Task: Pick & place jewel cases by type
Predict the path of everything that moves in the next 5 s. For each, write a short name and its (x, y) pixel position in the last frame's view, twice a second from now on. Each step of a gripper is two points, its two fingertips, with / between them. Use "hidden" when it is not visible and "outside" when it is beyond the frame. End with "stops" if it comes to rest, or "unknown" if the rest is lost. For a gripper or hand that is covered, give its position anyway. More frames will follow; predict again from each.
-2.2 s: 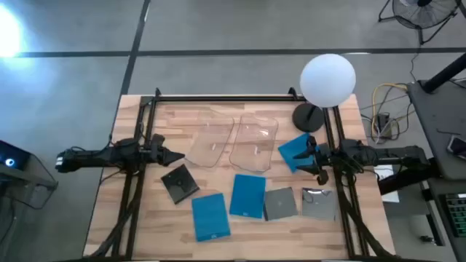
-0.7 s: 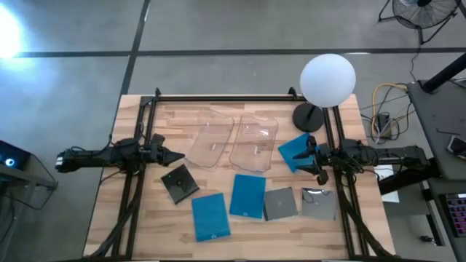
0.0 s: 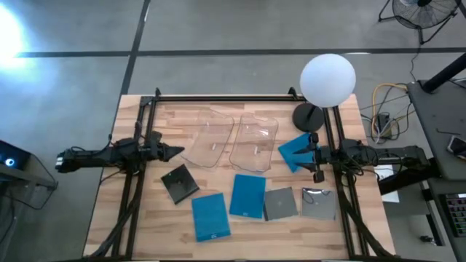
blue Blu-ray case: (248, 196) (248, 196) (248, 196) (248, 196) (247, 196) (247, 195) (247, 195) (241, 196) (243, 198) (252, 177) (257, 147)
dark grey CD jewel case: (280, 204) (280, 204) (280, 204) (280, 204) (280, 203) (278, 194) stops
robot's left gripper: (185, 149)/(185, 149) (179, 131)/(179, 131) (186, 169)/(186, 169) (192, 186)/(192, 186) (207, 194)/(208, 199) (226, 191)/(227, 196) (228, 192)/(229, 197) (230, 193)/(231, 198) (230, 192)/(231, 197) (216, 189)/(217, 195) (207, 179)/(209, 185)
robot's right gripper: (293, 163)/(292, 155) (321, 127)/(315, 123) (287, 189)/(289, 191) (281, 200)/(286, 200) (267, 195)/(274, 191) (268, 183)/(275, 180) (255, 184)/(263, 180) (242, 190)/(248, 186) (244, 194)/(248, 194) (255, 190)/(256, 190) (258, 135)/(260, 136)

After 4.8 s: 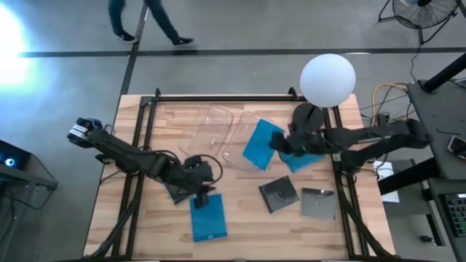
blue Blu-ray case: (263, 144) (248, 151) stops
blue Blu-ray case: (208, 218) (208, 218) (208, 218) (210, 218) (213, 217) (238, 180) (257, 150) (253, 149) (248, 148) stops
black CD jewel case: (180, 183) (180, 183) (180, 183) (180, 183) (180, 183) (180, 183) (180, 183) (180, 183) (180, 183) (180, 183) (189, 203)
robot's left gripper: (214, 181)/(215, 187) (196, 185)/(198, 191) (182, 224)/(184, 229) (193, 226)/(195, 231) (199, 226)/(201, 230) (207, 212)/(209, 217) (207, 203)/(209, 208) (196, 196)/(199, 201) (167, 169)/(172, 172) (165, 163)/(170, 165) (176, 184)/(181, 185)
robot's right gripper: (269, 144)/(269, 145) (254, 155)/(260, 156) (241, 200)/(247, 196) (220, 216)/(230, 212) (213, 224)/(221, 219) (222, 216)/(223, 215) (251, 152)/(253, 152) (253, 161)/(261, 161) (252, 194)/(261, 191) (216, 212)/(223, 207) (221, 214)/(229, 209)

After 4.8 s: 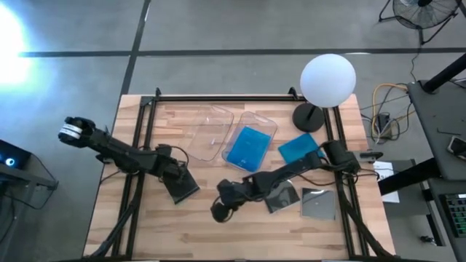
blue Blu-ray case: (247, 149) (247, 149) (247, 149) (247, 149) (249, 130) (250, 121) stops
blue Blu-ray case: (248, 148) (248, 148) (248, 148) (248, 148) (249, 128) (250, 119) stops
black CD jewel case: (180, 183) (202, 231) (204, 233) (221, 200) (225, 193) (222, 195) (215, 201) (214, 206) (218, 207) stops
clear plastic bin: (250, 142) (250, 142) (250, 142) (250, 142) (250, 125) (250, 116) stops
robot's left gripper: (167, 166)/(172, 167) (170, 198)/(175, 201) (192, 256)/(195, 260) (219, 218)/(222, 223) (203, 203)/(207, 204) (210, 203)/(214, 205) (203, 211)/(207, 213) (201, 213)/(205, 215) (199, 213)/(203, 216) (197, 216)/(200, 219) (188, 213)/(192, 216)
robot's right gripper: (215, 214)/(222, 209) (226, 223)/(232, 217) (232, 222)/(235, 214) (253, 212)/(258, 204) (241, 190)/(247, 185) (236, 198)/(243, 194) (228, 207)/(233, 203) (216, 212)/(221, 208) (223, 215)/(229, 210) (240, 208)/(248, 205) (234, 211)/(241, 208)

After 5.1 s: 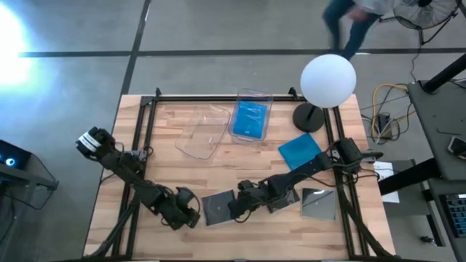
black CD jewel case: (220, 208) (219, 208) (205, 202) (206, 200) (203, 201) (204, 189) (203, 147) (203, 140) stops
robot's left gripper: (190, 213)/(194, 215) (197, 214)/(200, 217) (198, 214)/(201, 217) (199, 214)/(202, 218) (200, 214)/(203, 217) (186, 213)/(190, 216) (192, 197)/(195, 199) (193, 195)/(196, 198) (194, 191)/(197, 194) (205, 201)/(208, 204) (210, 202)/(211, 202)
robot's right gripper: (233, 211)/(241, 208) (230, 216)/(237, 214) (218, 203)/(223, 199) (216, 208)/(220, 204) (217, 205)/(218, 205) (221, 183)/(222, 182) (219, 134)/(220, 133) (214, 140)/(217, 137) (233, 156)/(237, 147) (280, 188)/(287, 184) (298, 181)/(298, 181)

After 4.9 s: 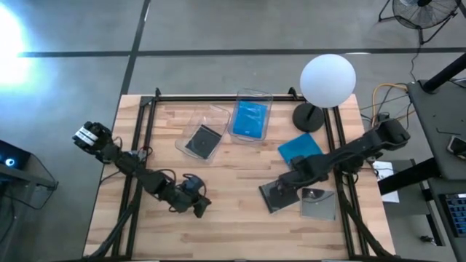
dark grey CD jewel case: (279, 194) (276, 197) (252, 214) (233, 227) (233, 219) (231, 208) (226, 200) stops
robot's left gripper: (210, 202)/(211, 203) (211, 201)/(211, 201) (211, 210)/(211, 210) (207, 229)/(207, 229) (216, 239)/(217, 239) (210, 209)/(210, 209) (204, 198)/(204, 198) (207, 206)/(207, 206) (206, 202)/(210, 202) (207, 200)/(211, 199) (214, 200)/(218, 199)
robot's right gripper: (299, 182)/(299, 182) (291, 187)/(291, 187) (260, 188)/(260, 188) (271, 222)/(271, 222) (263, 233)/(263, 233) (254, 232)/(254, 232) (248, 205)/(248, 205) (245, 202)/(245, 202) (247, 204)/(247, 204) stops

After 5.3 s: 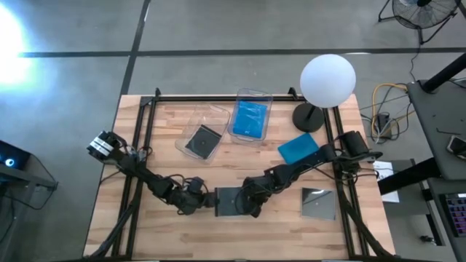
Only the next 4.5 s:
dark grey CD jewel case: (232, 202) (240, 207) (241, 208) (242, 209) (242, 210) (240, 212) (237, 205) (222, 173) (212, 148) (202, 124)
robot's left gripper: (217, 200)/(221, 200) (223, 208)/(226, 209) (227, 208)/(228, 211) (227, 207)/(229, 211) (228, 206)/(231, 209) (225, 211)/(227, 213) (226, 210)/(226, 210) (215, 188)/(215, 188) (198, 135)/(198, 135) (197, 132)/(197, 132)
robot's right gripper: (251, 208)/(251, 208) (259, 210)/(259, 210) (260, 214)/(260, 214) (259, 218)/(259, 218) (253, 220)/(253, 220) (253, 220)/(253, 220) (255, 215)/(255, 215) (268, 188)/(268, 188) (267, 183)/(267, 183) (267, 183)/(267, 183)

